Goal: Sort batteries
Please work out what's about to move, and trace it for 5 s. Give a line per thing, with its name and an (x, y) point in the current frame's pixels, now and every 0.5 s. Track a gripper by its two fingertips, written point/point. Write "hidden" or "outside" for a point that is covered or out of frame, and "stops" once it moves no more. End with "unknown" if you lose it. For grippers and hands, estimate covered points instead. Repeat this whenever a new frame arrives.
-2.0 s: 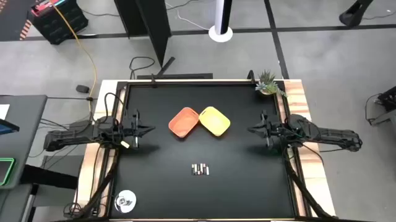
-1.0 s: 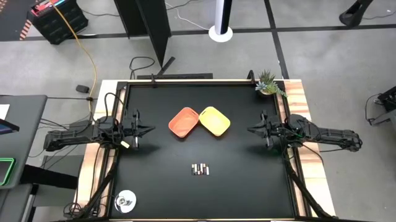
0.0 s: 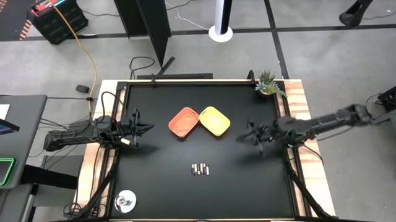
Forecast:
right gripper: (236, 139)/(236, 141) (221, 153)/(222, 157) (205, 166)/(207, 173) (206, 166)/(207, 174) (206, 166)/(207, 175) (206, 166)/(207, 175) (207, 166)/(207, 175) (207, 166)/(207, 175) (208, 166)/(209, 174) (211, 155)/(211, 163) (214, 131)/(214, 139)

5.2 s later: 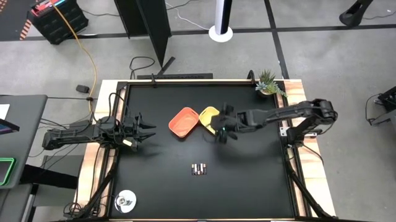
left gripper: (157, 126)/(156, 133) (157, 126)/(156, 133) (157, 127)/(157, 133) (157, 127)/(157, 133) (157, 130)/(156, 137) (157, 133)/(155, 140) stops
right gripper: (215, 121)/(215, 129) (216, 120)/(215, 129) (213, 128)/(213, 138) (206, 160)/(207, 170) (205, 162)/(206, 172) (204, 164)/(205, 174) (204, 164)/(205, 174) (204, 165)/(205, 173) (204, 165)/(205, 173) (203, 163)/(204, 172) (197, 152)/(198, 161)

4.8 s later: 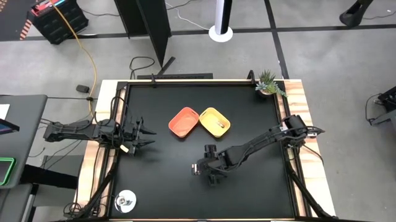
right gripper: (202, 162)/(203, 171) (189, 137)/(189, 146) (189, 118)/(186, 126) (192, 134)/(191, 145) (197, 159)/(198, 169) (201, 164)/(201, 174) stops

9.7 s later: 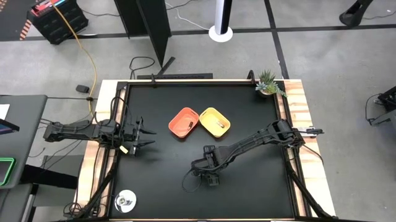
right gripper: (200, 164)/(202, 174) (200, 164)/(203, 173) (200, 164)/(203, 173) (200, 165)/(203, 173) (200, 162)/(203, 170) (202, 146)/(203, 154) (204, 132)/(204, 141) (202, 143)/(203, 153) (200, 155)/(201, 165) (199, 160)/(200, 170) (198, 163)/(200, 173)

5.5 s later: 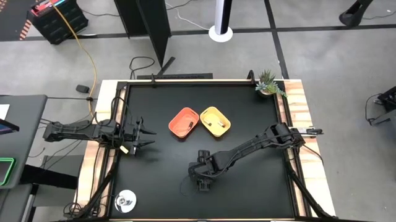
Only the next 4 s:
right gripper: (198, 166)/(199, 176) (198, 166)/(199, 175) (194, 150)/(194, 159) (190, 134)/(188, 143) (187, 124)/(185, 133) (191, 141)/(191, 151) (195, 158)/(196, 168) (195, 162)/(196, 171) (195, 165)/(197, 175)

